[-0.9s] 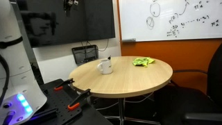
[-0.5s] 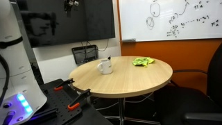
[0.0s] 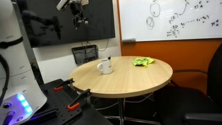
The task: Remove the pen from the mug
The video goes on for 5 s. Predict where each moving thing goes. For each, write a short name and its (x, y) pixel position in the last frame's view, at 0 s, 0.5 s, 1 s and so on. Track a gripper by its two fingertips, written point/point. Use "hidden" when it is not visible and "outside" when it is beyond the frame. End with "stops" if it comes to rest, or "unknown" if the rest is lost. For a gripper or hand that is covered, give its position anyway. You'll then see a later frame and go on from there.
gripper: (87, 28)/(80, 32) (97, 41)/(88, 45) (99, 43)/(89, 46) (100, 50)/(89, 52) (103, 53)/(95, 55) (109, 55)/(104, 56) (109, 57)/(104, 58) (107, 58)/(103, 59) (107, 60)/(103, 61) (107, 62)/(104, 63) (107, 63)/(106, 64)

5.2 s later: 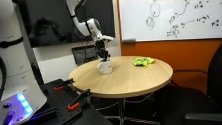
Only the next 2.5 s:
white marker pen with black cap: (106, 62) (105, 49) (110, 51) (114, 68) (113, 77) (113, 77)
gripper: (107, 62)/(106, 62) (105, 49)/(103, 49) (112, 51)/(110, 51) (114, 67)/(113, 67) (115, 67)/(114, 68) (106, 50)/(100, 50)

